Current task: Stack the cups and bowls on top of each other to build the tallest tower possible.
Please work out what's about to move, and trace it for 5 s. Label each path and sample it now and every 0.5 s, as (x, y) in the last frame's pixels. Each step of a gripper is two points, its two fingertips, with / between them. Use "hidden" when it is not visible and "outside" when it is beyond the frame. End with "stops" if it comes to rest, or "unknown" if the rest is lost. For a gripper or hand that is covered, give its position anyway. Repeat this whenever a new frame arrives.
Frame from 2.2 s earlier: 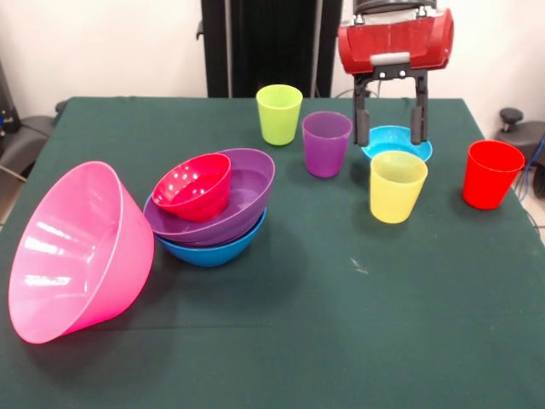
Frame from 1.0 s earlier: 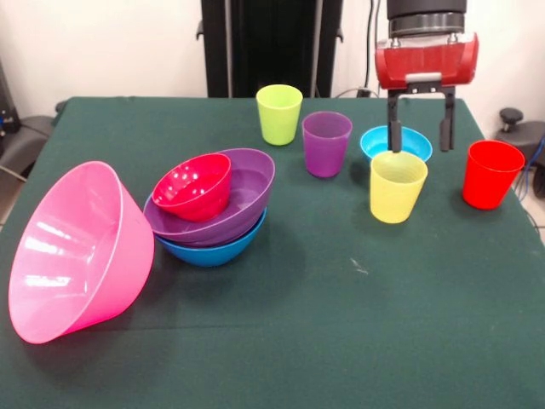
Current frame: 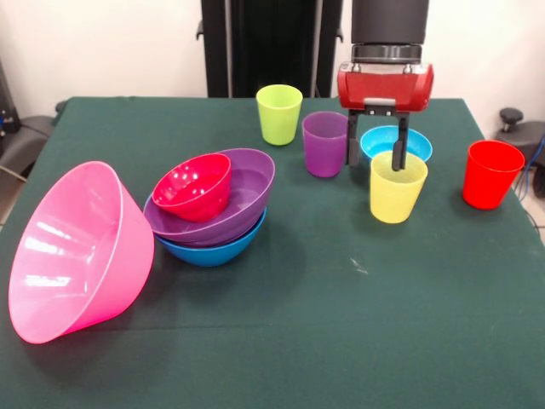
gripper: (394, 169)/(360, 166) (386, 179)/(353, 175) (382, 182)/(350, 178) (380, 180)/(347, 175) (384, 166)/(350, 162) (396, 157)/(359, 154) (411, 157)/(375, 155) (415, 154)/(380, 152) (417, 161)/(384, 159) (419, 172)/(389, 168) (414, 177)/(385, 173)

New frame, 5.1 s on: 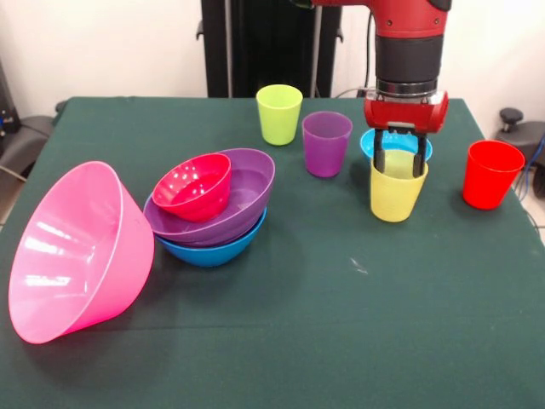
gripper: (415, 177)/(386, 173) (414, 180)/(385, 176) (413, 181)/(384, 177) (413, 181)/(385, 177) (422, 169)/(392, 165) (429, 158)/(397, 155) (419, 145)/(387, 142) (409, 141)/(378, 137) (404, 149)/(375, 145) (401, 153)/(373, 149) (398, 158)/(371, 153)

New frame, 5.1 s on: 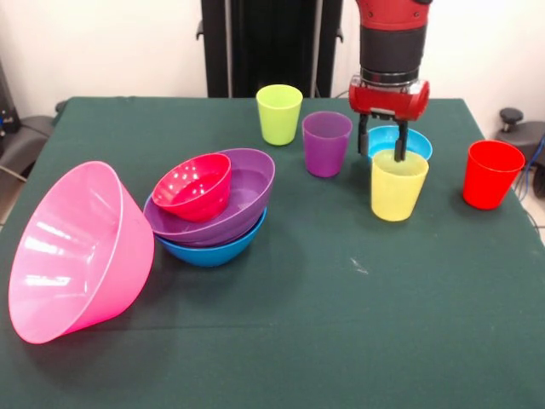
yellow cup: (398, 184) (393, 174) (401, 171) (403, 178) (383, 150) (324, 70) (204, 39) (179, 77) (221, 118) (241, 137) (242, 142)
small light blue bowl: (396, 152) (397, 142) (398, 136) stops
small red bowl: (194, 187) (194, 187) (194, 187) (194, 187) (194, 187) (194, 187) (194, 187) (194, 187) (194, 187) (204, 180) (207, 180)
gripper: (397, 159)/(370, 154) (389, 170)/(364, 164) (384, 172)/(376, 170) (383, 173)/(382, 173) (367, 142)/(367, 142) (310, 65)/(310, 65) (208, 31)/(208, 31) (173, 70)/(173, 70) (210, 108)/(210, 108) (230, 128)/(230, 128) (231, 133)/(231, 133)

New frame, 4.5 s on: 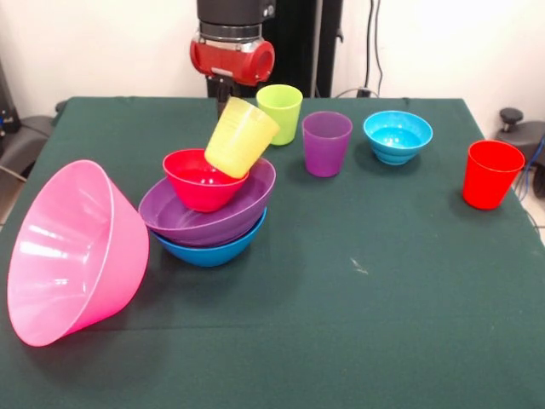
yellow cup: (241, 137) (242, 142) (195, 165) (184, 170) stops
small red bowl: (204, 180) (207, 180) (192, 190) stops
gripper: (230, 128)/(230, 128) (231, 133)/(231, 133) (239, 135)/(218, 129) (234, 134)/(211, 127) (232, 129)/(208, 121) (253, 118)/(226, 112) (340, 117)/(310, 112) (354, 124)/(325, 118) (346, 126)/(319, 119) (349, 122)/(323, 115) (351, 124)/(325, 117)

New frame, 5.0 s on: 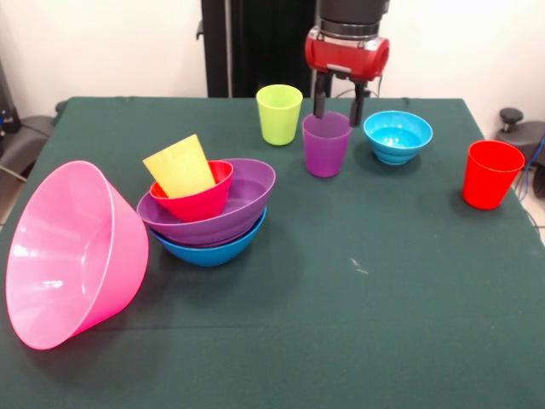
purple cup: (326, 144) (326, 144) (326, 144) (326, 144) (324, 142) (316, 139) (310, 132) (277, 101) (233, 70) (187, 51) (135, 48)
gripper: (351, 126)/(325, 119) (347, 135)/(323, 128) (346, 148)/(322, 141) (348, 154)/(325, 146) (343, 155)/(331, 151) (335, 152)/(335, 152) (327, 148)/(327, 148) (292, 114)/(292, 114) (247, 78)/(247, 78) (201, 67)/(201, 67) (141, 64)/(141, 64)

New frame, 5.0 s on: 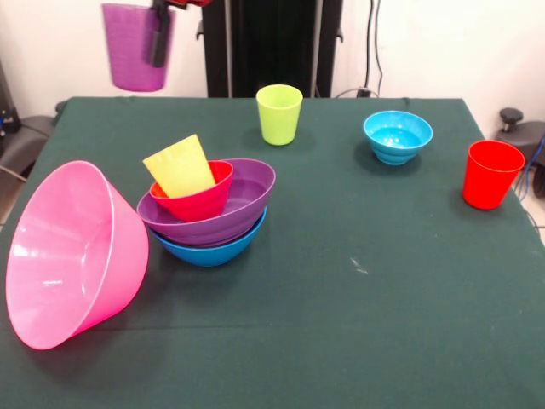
purple cup: (138, 47) (107, 60) (135, 71) (157, 81) (166, 95) (172, 108) (176, 114) (169, 105) (154, 91) (139, 87) (152, 95)
gripper: (151, 65)/(151, 65) (122, 78)/(122, 78) (148, 93)/(148, 93) (173, 95)/(173, 95) (183, 113)/(183, 113) (189, 127)/(189, 127) (194, 132)/(194, 132) (189, 126)/(189, 126) (170, 107)/(170, 107) (155, 105)/(155, 105) (168, 113)/(168, 113)

